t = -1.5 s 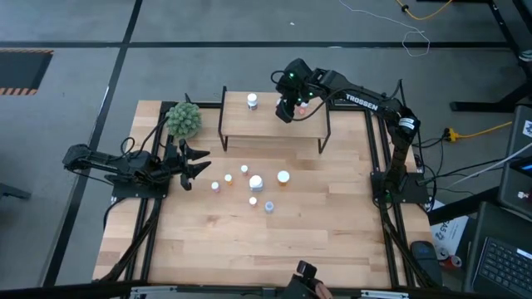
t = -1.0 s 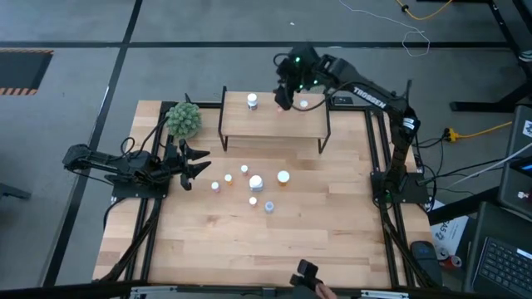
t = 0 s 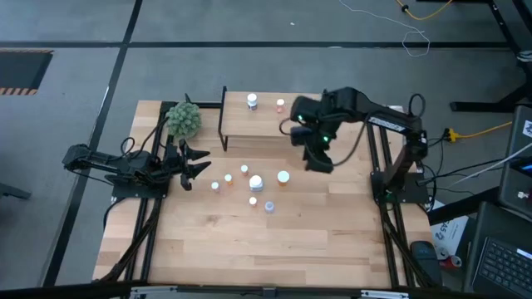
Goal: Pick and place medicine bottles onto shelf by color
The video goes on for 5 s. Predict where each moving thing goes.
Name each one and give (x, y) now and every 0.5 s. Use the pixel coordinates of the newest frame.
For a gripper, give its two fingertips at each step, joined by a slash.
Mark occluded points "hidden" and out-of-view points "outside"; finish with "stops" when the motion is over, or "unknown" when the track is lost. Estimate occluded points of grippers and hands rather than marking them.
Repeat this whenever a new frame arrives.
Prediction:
robot's right gripper: (307, 172)/(305, 163) (289, 186)/(287, 176) (271, 177)/(272, 166) (256, 183)/(256, 172) (253, 187)/(253, 177) (256, 187)/(256, 176) (260, 180)/(261, 170) (276, 180)/(277, 169) (272, 180)/(273, 169) (274, 180)/(276, 169) (282, 177)/(283, 166)

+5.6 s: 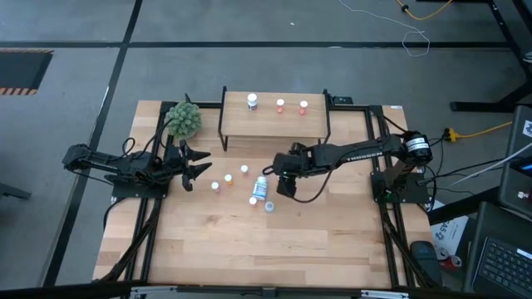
large orange pill bottle: hidden hidden hidden hidden hidden (283, 179) (283, 179) (283, 178) (281, 177) (276, 158) (269, 134)
robot's right gripper: (280, 178)/(285, 165) (280, 180)/(285, 168) (279, 183)/(285, 171) (281, 183)/(286, 169) (286, 184)/(289, 171) (279, 184)/(281, 170) (278, 185)/(281, 172) (279, 184)/(281, 173) (276, 183)/(278, 172) (265, 169)/(265, 157) (261, 118)/(263, 106)

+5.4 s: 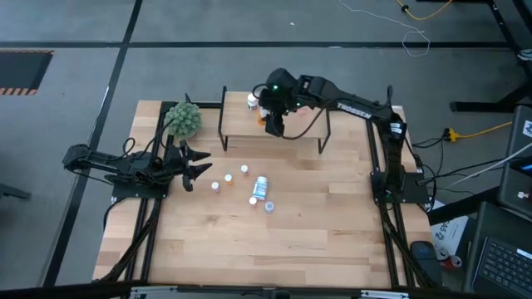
large orange pill bottle: (263, 115) (267, 117) (271, 119) stops
robot's left gripper: (211, 155)/(212, 164) (211, 155)/(212, 164) (211, 155)/(213, 164) (211, 155)/(213, 164) (211, 155)/(213, 164) (213, 161)/(213, 169) (216, 164)/(216, 173) (217, 170)/(218, 180) (209, 178)/(210, 186) (211, 182)/(213, 191) (214, 182)/(216, 190)
robot's right gripper: (262, 121)/(264, 110) (267, 126)/(269, 115) (271, 129)/(272, 117) (272, 126)/(275, 112) (264, 120)/(267, 106) (286, 160)/(284, 146) (297, 154)/(295, 139) (311, 165)/(308, 149) (299, 188)/(297, 175) stops

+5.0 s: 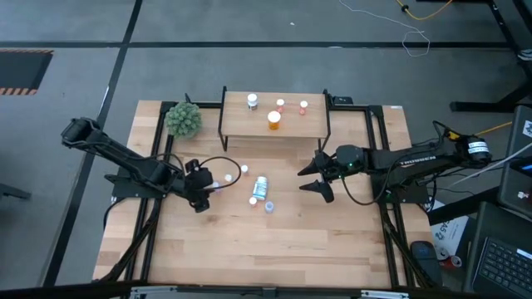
small purple pill bottle: (215, 188) (215, 188) (215, 188) (215, 188) (216, 188) (217, 187) (225, 174) (235, 137) (234, 110) hidden hidden
robot's left gripper: (214, 182)/(216, 190) (215, 180)/(217, 189) (215, 180)/(217, 189) (215, 183)/(218, 191) (218, 183)/(221, 192) (219, 182)/(221, 189) (227, 177)/(229, 183) (237, 128)/(240, 133) (233, 110)/(238, 114) (235, 112)/(239, 116) (235, 115)/(239, 119)

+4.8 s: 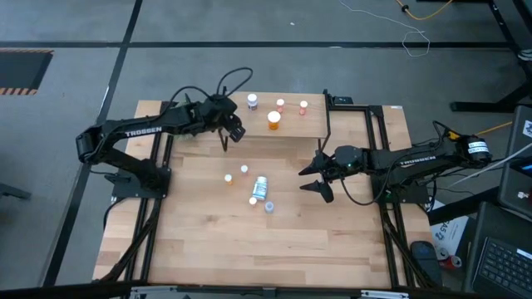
robot's left gripper: (235, 114)/(239, 119) (234, 114)/(240, 119) (233, 112)/(240, 118) (231, 114)/(238, 121) (218, 156)/(222, 164) (223, 173)/(225, 182) (211, 173)/(214, 182) (222, 176)/(224, 184) (230, 176)/(232, 184) stops

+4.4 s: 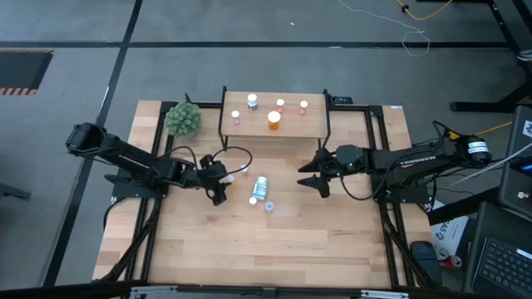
small orange pill bottle: (230, 180) (230, 180) (230, 180) (230, 180) (230, 180) (230, 180) (231, 179) (235, 177) (240, 155) (246, 128) (250, 127)
robot's left gripper: (229, 175)/(232, 183) (230, 176)/(233, 184) (232, 175)/(235, 183) (231, 175)/(235, 183) (231, 175)/(235, 183) (231, 175)/(235, 183) (232, 177)/(234, 182) (236, 175)/(238, 180) (244, 148)/(246, 153) (248, 125)/(251, 130) (256, 121)/(259, 126)

